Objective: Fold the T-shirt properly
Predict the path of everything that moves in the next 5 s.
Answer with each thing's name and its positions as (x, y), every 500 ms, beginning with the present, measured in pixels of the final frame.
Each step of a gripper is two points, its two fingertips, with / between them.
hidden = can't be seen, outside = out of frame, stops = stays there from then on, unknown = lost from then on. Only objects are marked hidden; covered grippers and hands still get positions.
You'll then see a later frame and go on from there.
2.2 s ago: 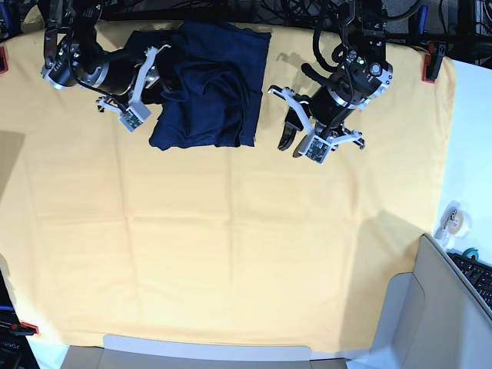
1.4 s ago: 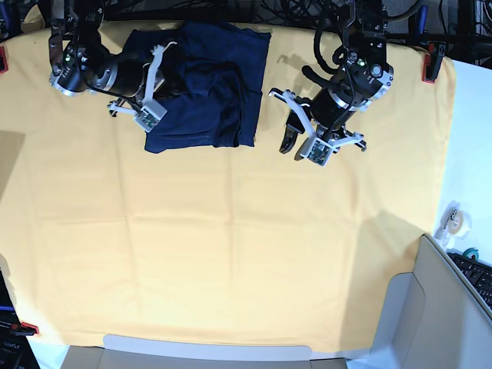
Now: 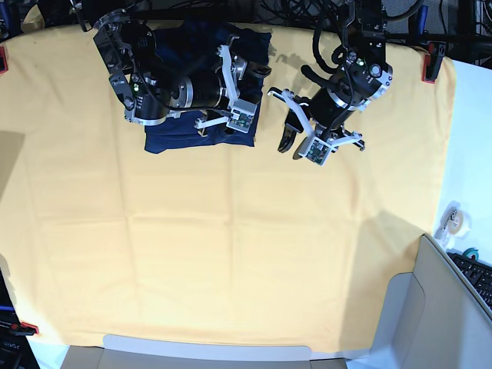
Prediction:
robot's left gripper: (296, 157)/(285, 151) (295, 156)/(284, 150) (295, 156)/(284, 150) (295, 156)/(284, 151) (295, 155)/(284, 149) (249, 119)/(249, 119) (233, 87)/(233, 87) (211, 86)/(211, 86) (217, 58)/(217, 57) (229, 60)/(229, 60) (207, 64)/(207, 64)
robot's right gripper: (261, 66)/(252, 91) (201, 139)/(193, 147) (194, 96)/(194, 96) (215, 69)/(215, 69) (217, 88)/(217, 88) (172, 119)/(172, 119) (143, 144)/(143, 144) (171, 131)/(171, 131) (177, 147)/(177, 147) (166, 159)/(166, 159) (130, 167)/(130, 167)

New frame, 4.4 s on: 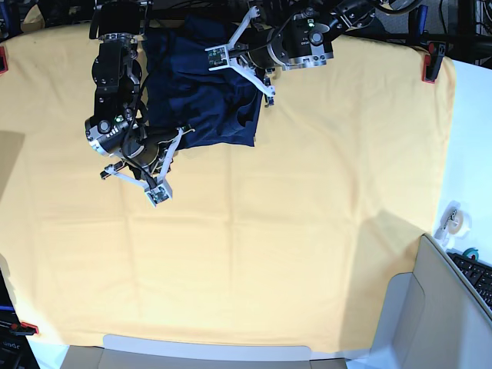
robot's left gripper: (230, 61)/(230, 60) (214, 64)/(214, 64) (204, 102)/(204, 102) (221, 99)/(221, 99) (215, 77)/(215, 77) (230, 59)/(229, 59) (214, 45)/(214, 44) (194, 55)/(194, 54) (214, 99)/(213, 98) (217, 62)/(217, 62) (204, 46)/(204, 46)
robot's right gripper: (165, 159)/(165, 159) (133, 168)/(133, 168) (147, 145)/(147, 145) (178, 142)/(178, 142) (181, 150)/(181, 150) (183, 164)/(183, 164) (183, 167)/(183, 167) (178, 171)/(178, 171) stops

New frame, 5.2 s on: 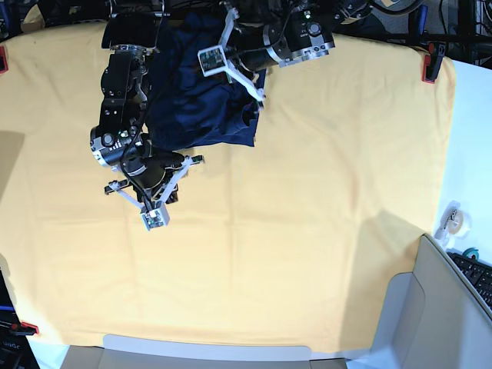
robot's left gripper: (200, 76)/(200, 76) (265, 124)/(255, 113) (267, 122)/(258, 112) (298, 138)/(287, 129) (299, 97)/(286, 83) (306, 93)/(293, 82) (274, 64)/(260, 50) (273, 77)/(260, 63) (282, 76)/(268, 69) (259, 60)/(246, 52) (258, 58)/(243, 50)
robot's right gripper: (176, 186)/(176, 186) (131, 176)/(115, 174) (158, 155)/(145, 152) (189, 148)/(175, 146) (185, 139)/(183, 139) stops

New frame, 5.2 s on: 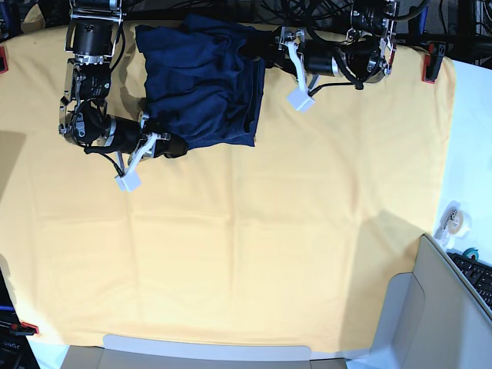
navy blue T-shirt: (204, 82) (204, 82) (216, 89) (218, 96) (214, 103) (215, 110) (218, 117) (218, 112) stops
robot's left gripper: (258, 58)/(245, 50) (255, 57)/(253, 55) (283, 105)/(280, 103) (260, 128)/(257, 126) (243, 147)/(240, 144) (243, 160)/(241, 157) (256, 174)/(249, 167) (304, 206)/(297, 200) (264, 150)/(264, 149) (228, 140)/(227, 139) (222, 138)/(222, 138)
robot's right gripper: (186, 142)/(184, 142) (186, 143)/(184, 144) (182, 121)/(181, 122) (164, 85)/(163, 86) (171, 77)/(169, 78) (184, 83)/(182, 83) (180, 82)/(170, 83) (149, 94)/(133, 96) (189, 114)/(189, 114) (193, 119)/(193, 119) (191, 109)/(191, 109)

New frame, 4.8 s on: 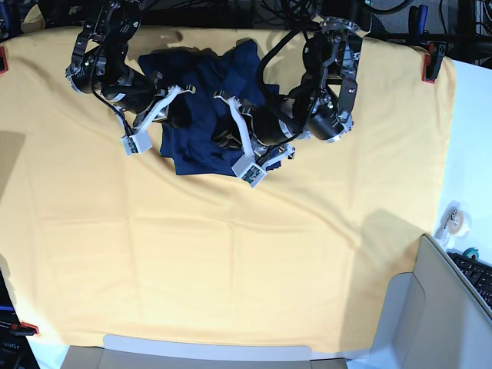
navy blue T-shirt: (217, 112) (217, 112) (218, 111) (218, 111) (218, 111) (220, 112) (222, 112) (223, 112) (227, 111) (229, 112) (231, 114)
robot's left gripper: (222, 141)/(222, 141) (235, 138)/(234, 138) (301, 152)/(300, 152) (228, 146)/(227, 146) (228, 132)/(228, 132) (289, 142)/(288, 142) (276, 131)/(275, 131) (251, 84)/(250, 84) (280, 71)/(279, 70) (264, 87)/(263, 87) (238, 60)/(238, 60)
robot's right gripper: (191, 118)/(191, 118) (184, 109)/(184, 109) (182, 109)/(182, 109) (182, 109)/(182, 109) (182, 109)/(182, 109) (182, 109)/(182, 109) (181, 111)/(181, 111) (180, 111)/(180, 111) (165, 133)/(165, 133) (166, 118)/(166, 118) (191, 85)/(191, 85)

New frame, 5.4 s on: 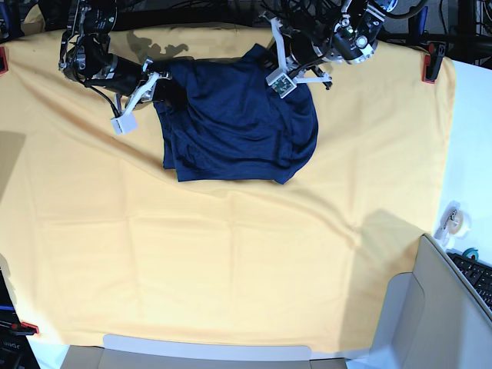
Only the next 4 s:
robot's left gripper: (272, 62)/(271, 61) (321, 80)/(320, 80) (301, 148)/(301, 147) (269, 140)/(269, 140) (281, 140)/(280, 140) (341, 144)/(340, 144) (418, 63)/(418, 63) outside outside
robot's right gripper: (183, 92)/(183, 92) (168, 110)/(168, 110) (173, 147)/(173, 147) (171, 150)/(171, 150) (137, 159)/(137, 159) (111, 133)/(111, 133) (70, 16)/(70, 16) outside outside

